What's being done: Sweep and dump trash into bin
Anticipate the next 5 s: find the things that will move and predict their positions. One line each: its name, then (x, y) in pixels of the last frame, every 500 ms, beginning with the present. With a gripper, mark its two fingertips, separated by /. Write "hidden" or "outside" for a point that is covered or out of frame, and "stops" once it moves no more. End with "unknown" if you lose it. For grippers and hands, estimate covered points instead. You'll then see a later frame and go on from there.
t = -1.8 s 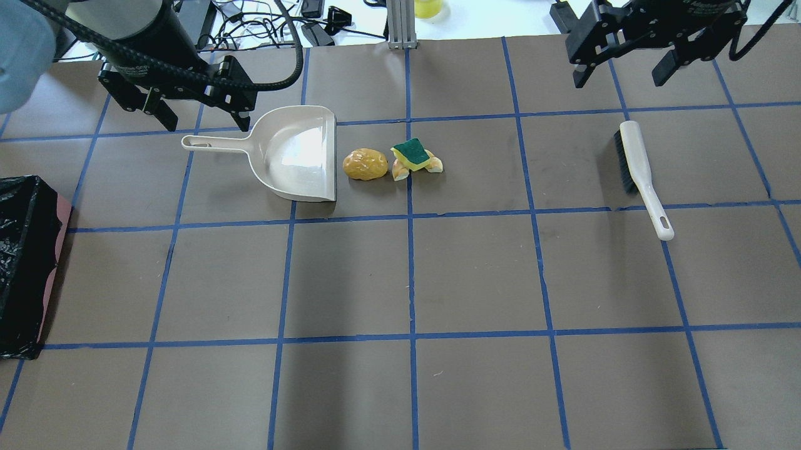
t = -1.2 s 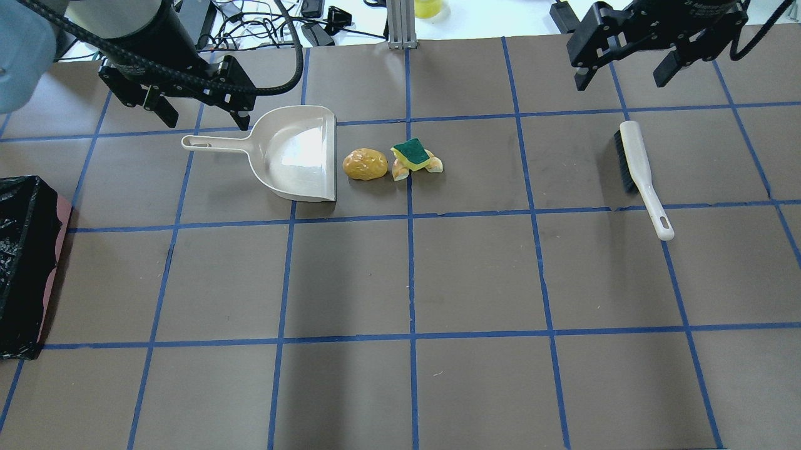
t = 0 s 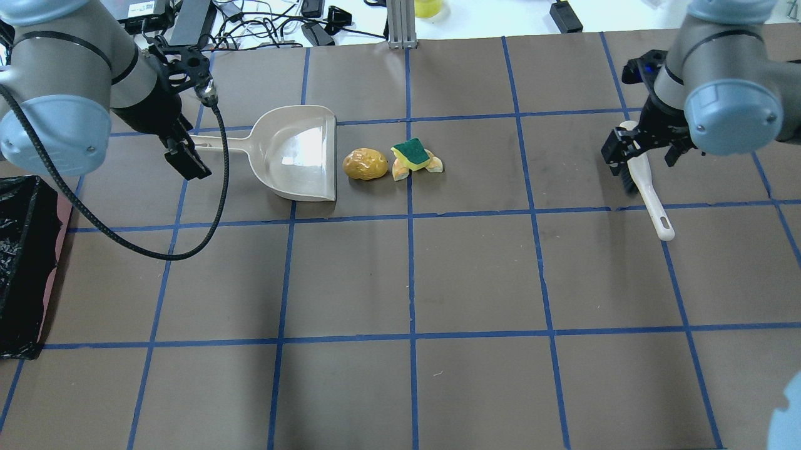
white hand brush with black bristles: (642, 176) (642, 176) (642, 176) (642, 176) (642, 176) (640, 172) (633, 162) (571, 153) (508, 162) (462, 184) (444, 190)
robot's left gripper: (192, 139)/(209, 181) (206, 123)/(202, 163) (209, 130)/(198, 166) (213, 129)/(203, 163) (216, 130)/(208, 164) (219, 135)/(211, 168) (219, 135)/(212, 168) (219, 135)/(212, 168) (219, 139)/(213, 168) (219, 148)/(216, 161) (219, 147)/(216, 158)
robot's right gripper: (614, 172)/(665, 164) (636, 200)/(685, 196) (633, 215)/(680, 214) (634, 223)/(676, 223) (641, 228)/(665, 229) (647, 226)/(662, 226) (641, 216)/(656, 216) (581, 208)/(596, 206) (515, 214)/(530, 212) (467, 236)/(481, 235) (440, 247)/(454, 247)

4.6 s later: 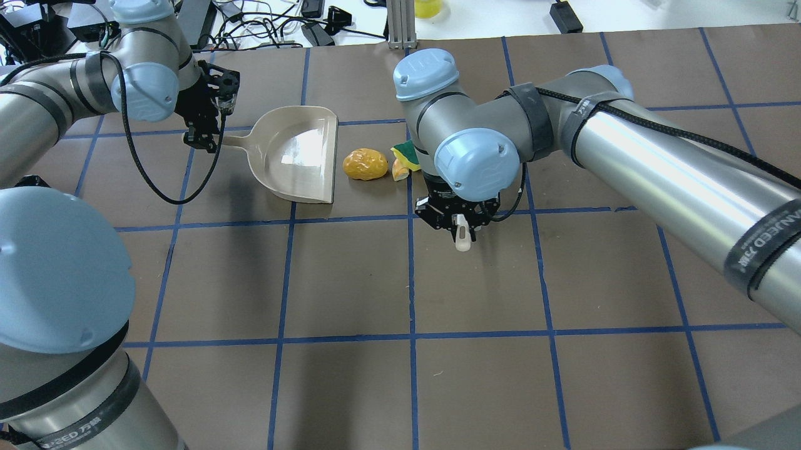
white hand brush with black bristles: (456, 188) (442, 191) (428, 194) (415, 195) (400, 188) (381, 185) (361, 183) (329, 180) (311, 178) (302, 175) (312, 167)
yellow-brown toy potato: (365, 164) (365, 164) (365, 164) (365, 164) (360, 165) (347, 166) (333, 167) (304, 171) (286, 174) hidden hidden
robot's right gripper: (460, 239)/(475, 238) (438, 248)/(452, 248) (425, 247)/(439, 247) (420, 245)/(433, 245) (406, 240)/(420, 241) (387, 236)/(400, 237) (363, 234)/(376, 236) (335, 231)/(348, 233) (313, 229)/(326, 231) (296, 226)/(309, 228) (296, 222)/(309, 224)

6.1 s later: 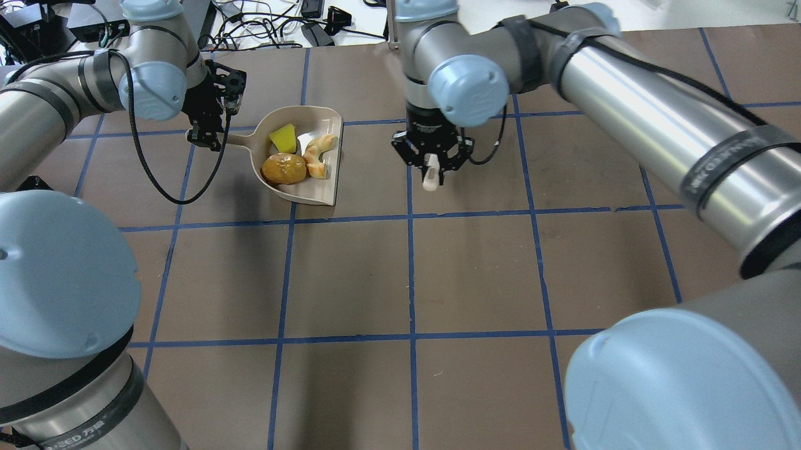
beige dustpan: (279, 153) (218, 156) (157, 159) (110, 161) hidden hidden hidden hidden hidden hidden hidden
white hand brush with black bristles: (432, 125) (509, 133) (586, 141) (646, 149) (646, 157) (646, 164) stops
yellow-brown toy potato: (284, 169) (218, 171) (152, 174) (101, 176) hidden hidden hidden hidden hidden hidden hidden
green and yellow sponge: (283, 138) (225, 139) (166, 141) (121, 143) hidden hidden hidden hidden hidden hidden hidden
pale toy croissant: (318, 155) (256, 158) (194, 160) (146, 162) hidden hidden hidden hidden hidden hidden hidden
robot's left gripper: (221, 147)/(218, 159) (197, 144)/(194, 156) (126, 144)/(120, 157) (24, 142)/(13, 156) outside outside outside outside outside outside outside
robot's right gripper: (423, 182)/(437, 183) (536, 168)/(551, 169) (644, 187)/(658, 187) (656, 199)/(670, 198) (656, 206)/(670, 206) (657, 208)/(676, 206) (652, 194)/(702, 191) (678, 145)/(737, 142) (645, 72)/(715, 76) (582, 54)/(658, 64) (583, 108)/(662, 118)

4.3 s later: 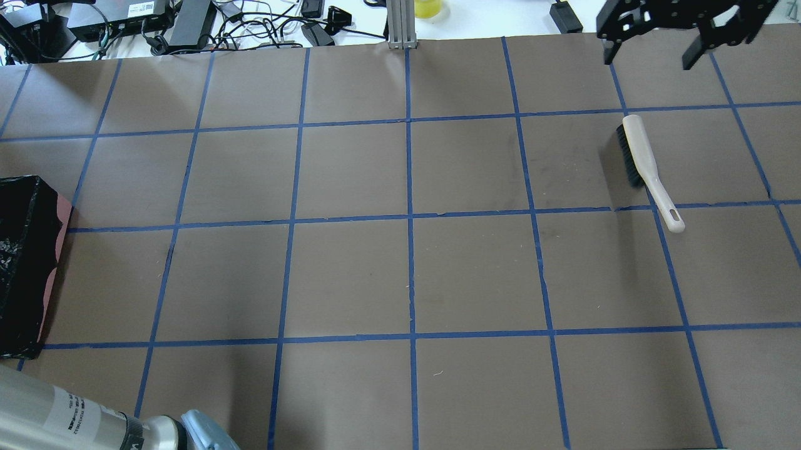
robot's right gripper: (592, 56)/(665, 63) (581, 80)/(658, 90) (582, 125)/(660, 133) stops

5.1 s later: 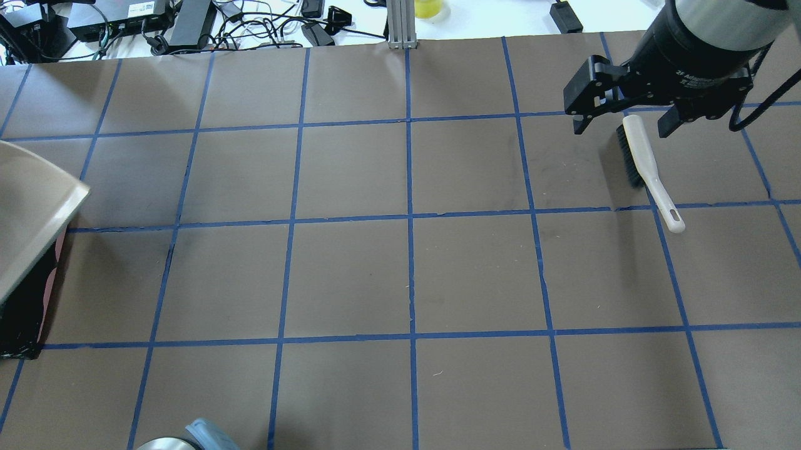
beige dustpan: (0, 210) (130, 160) (212, 143) (242, 136) (263, 136) (270, 149) (275, 159) stops
robot's left gripper: outside (61, 124)/(52, 142) (144, 131)/(138, 146) (182, 120)/(178, 133) (205, 132)/(203, 144) (216, 148)/(214, 160) (219, 156)/(216, 168) (218, 137)/(217, 160) (238, 93)/(244, 124) (230, 93)/(252, 126) (187, 106)/(241, 125)

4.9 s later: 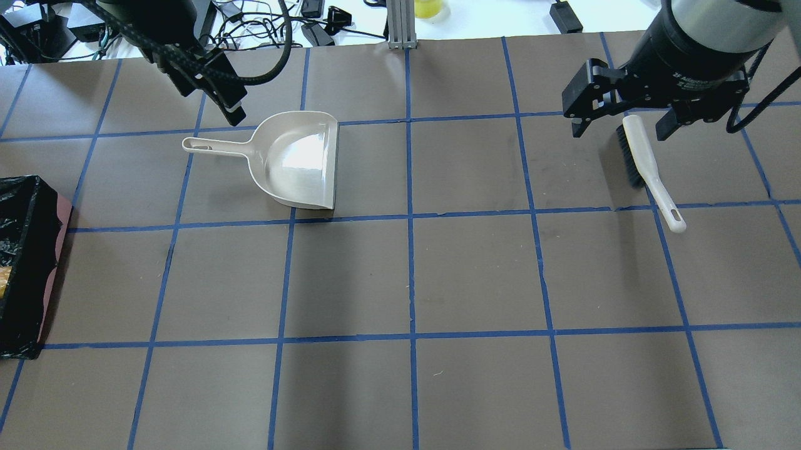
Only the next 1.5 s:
robot's left gripper: (198, 101)/(244, 126) (175, 119)/(238, 128) (168, 111)/(232, 116) (164, 116)/(229, 119)

